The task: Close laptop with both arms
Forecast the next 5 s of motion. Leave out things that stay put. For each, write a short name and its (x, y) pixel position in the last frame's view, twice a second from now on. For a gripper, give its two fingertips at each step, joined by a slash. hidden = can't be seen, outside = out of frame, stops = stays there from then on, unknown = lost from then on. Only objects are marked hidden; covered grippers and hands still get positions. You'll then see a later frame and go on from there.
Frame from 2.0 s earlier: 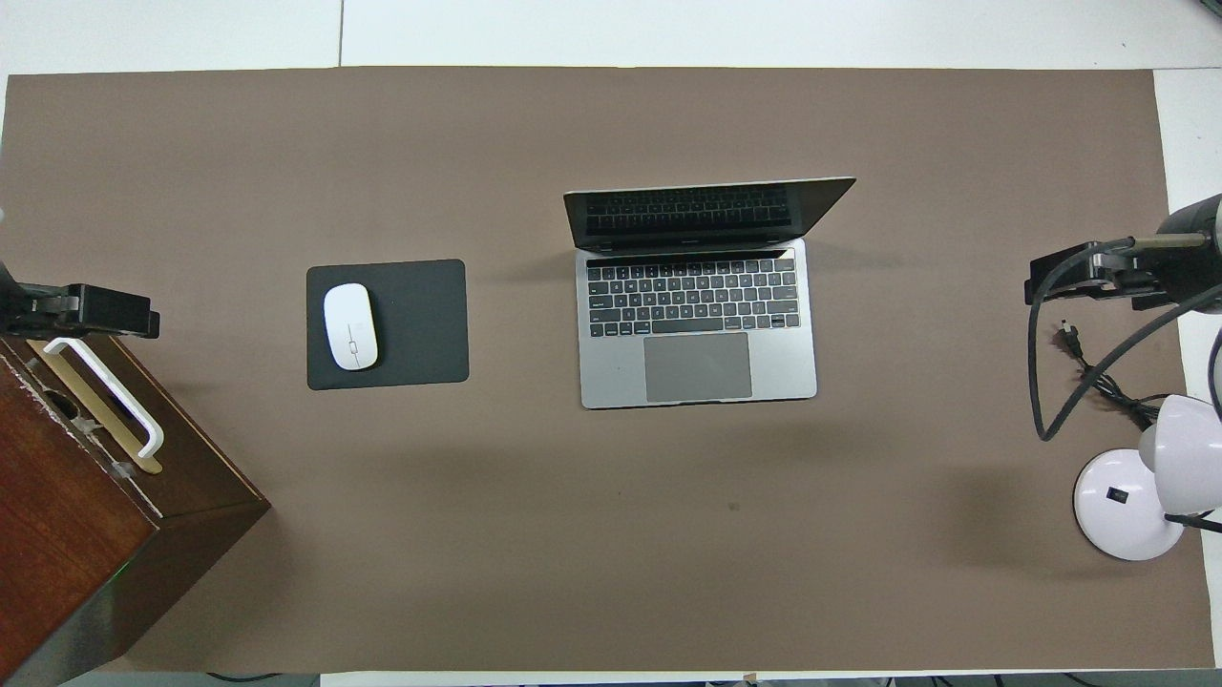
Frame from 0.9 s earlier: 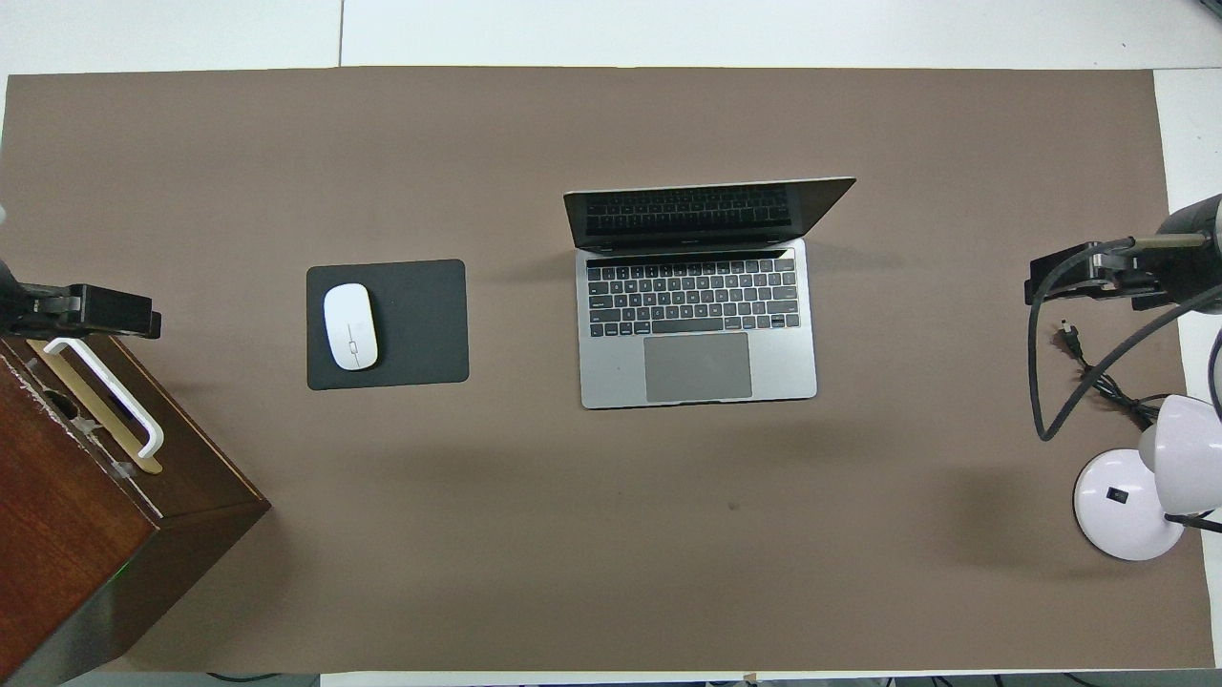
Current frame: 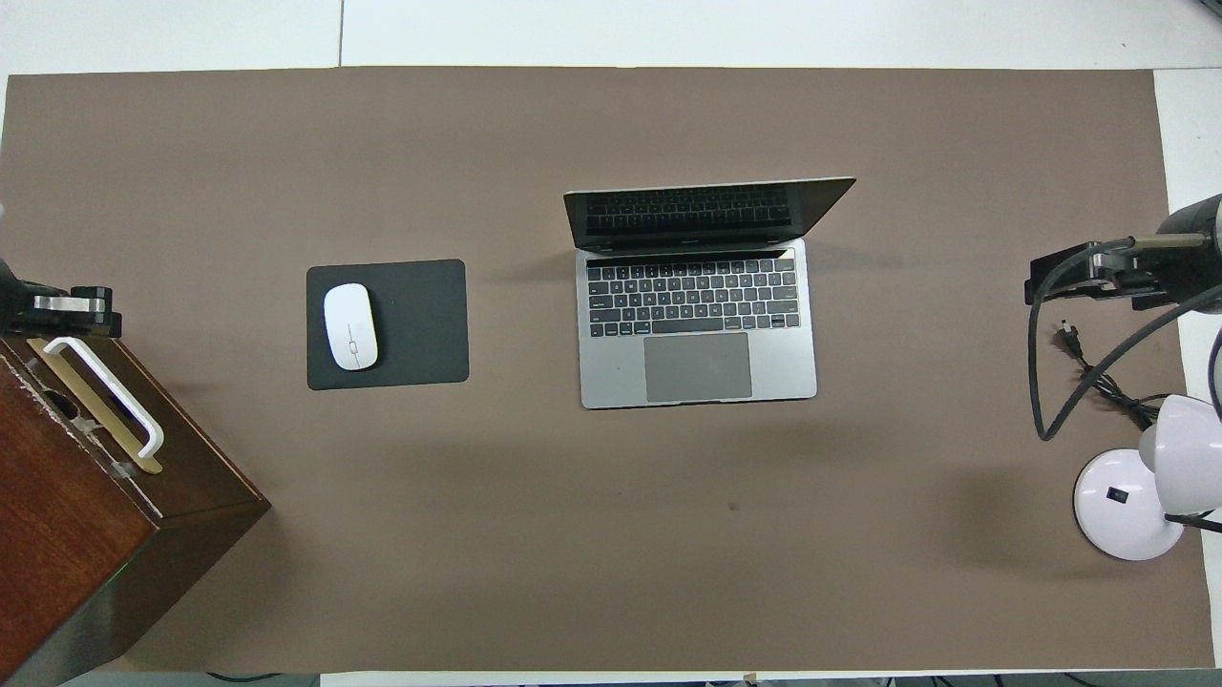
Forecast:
robot's left gripper: (106, 327)/(104, 327) (106, 285)/(104, 285) (141, 256)/(141, 256) (226, 258)/(225, 258) (318, 273)/(318, 273) (412, 287)/(411, 287) (476, 292)/(475, 292) (508, 290)/(507, 290) (540, 319)/(540, 318) (576, 359)/(576, 358) (591, 369)/(591, 369)
robot's right gripper: (1133, 296)/(1032, 292) (1133, 296)/(1032, 292) (1133, 296)/(1032, 292) (1133, 296)/(1032, 292) (1133, 296)/(1032, 292) (1153, 295)/(1048, 290) (1188, 293)/(1079, 305) (1117, 248)/(1020, 259) (1087, 261)/(997, 281) (1068, 242)/(989, 263) (1030, 201)/(1023, 204)

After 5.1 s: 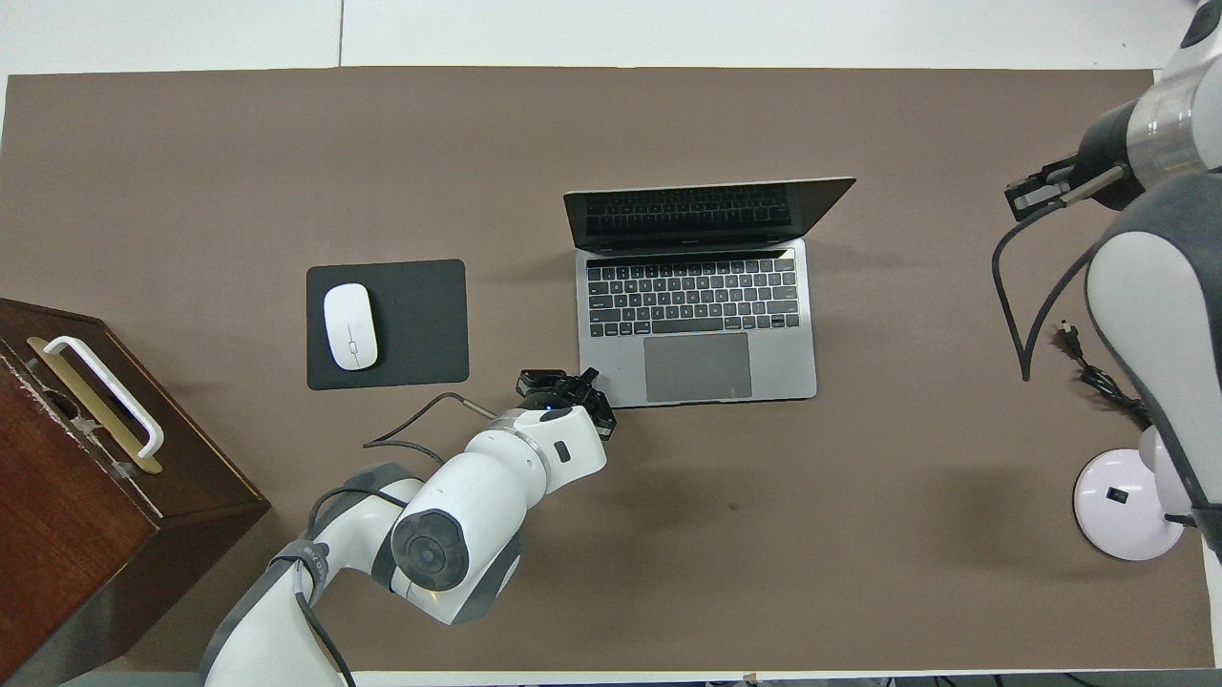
silver laptop: (701, 292) (701, 292) (701, 292) (701, 292) (701, 292) (701, 294) (701, 312) (699, 322) stops
robot's right gripper: (1019, 193)/(1018, 193) (948, 170)/(948, 170) (888, 131)/(887, 131) (790, 109)/(789, 109) (751, 126)/(750, 126) (734, 175)/(733, 175) (728, 214)/(727, 214) (730, 267)/(729, 267) (726, 288)/(725, 288) (725, 294)/(725, 294) (725, 299)/(725, 299)

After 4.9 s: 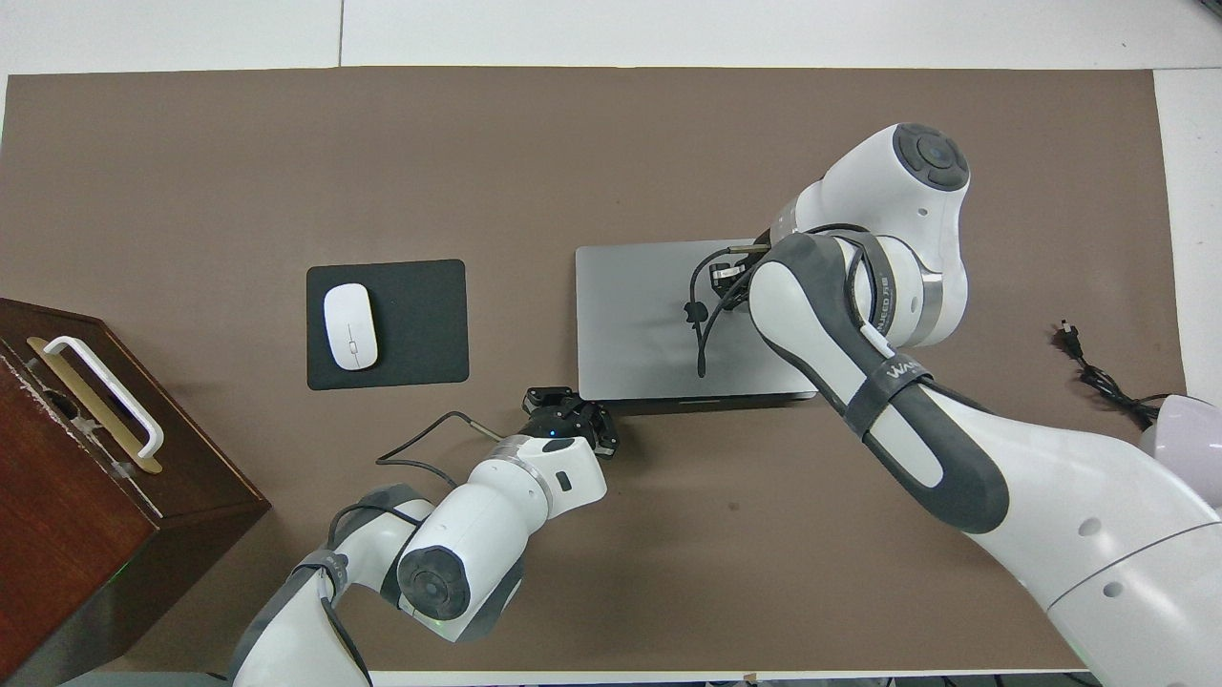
robot's left gripper: (598, 386)/(598, 386) (598, 386)/(598, 386) (598, 386)/(598, 386) (598, 386)/(598, 386) (598, 386)/(598, 385) (584, 389)/(583, 389) (525, 420)/(525, 420) (419, 442)/(418, 442) (313, 425)/(269, 410) (192, 371)/(99, 357) (161, 313)/(64, 305)
robot's right gripper: (726, 299)/(725, 299) (724, 299)/(724, 299) (725, 294)/(724, 294) (783, 285)/(777, 286) (856, 284)/(804, 295) (967, 286)/(877, 300) (990, 288)/(900, 298) (1021, 286)/(927, 296) (1027, 311)/(931, 324) (1029, 308)/(934, 320) (1039, 303)/(943, 314)

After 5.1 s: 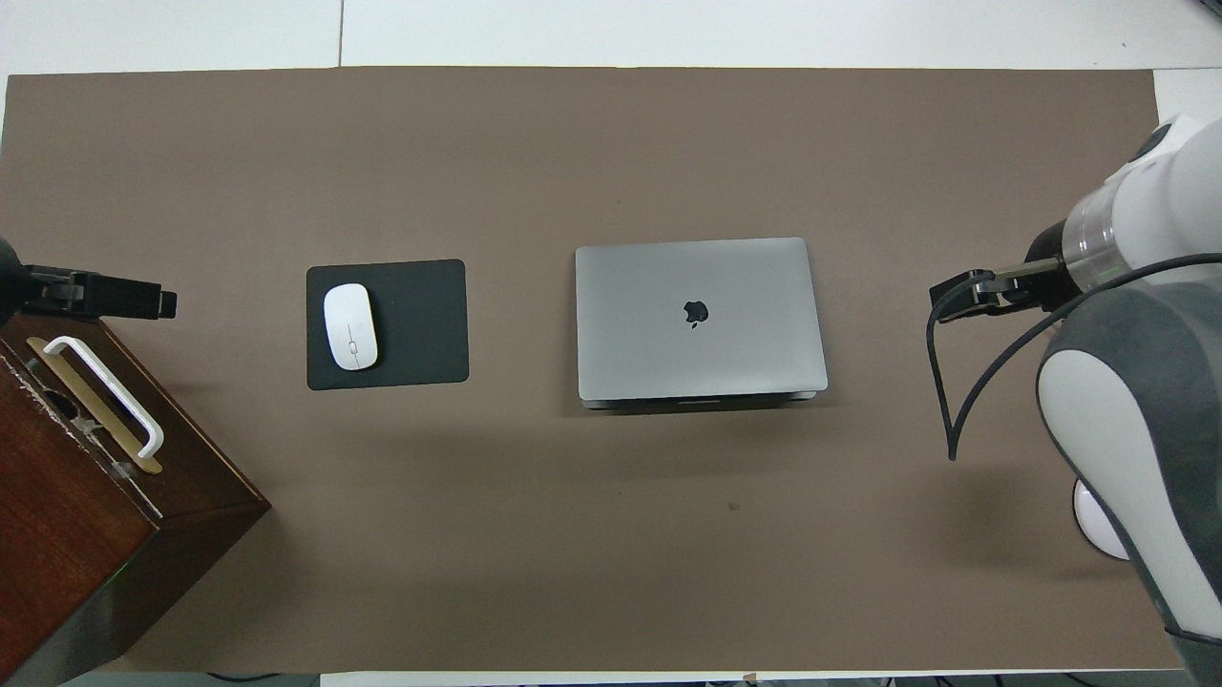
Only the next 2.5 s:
robot's left gripper: (162, 305)/(65, 299) (161, 282)/(62, 281) (158, 279)/(57, 278) (132, 265)/(31, 271) (145, 265)/(45, 271) (151, 278)/(51, 285)

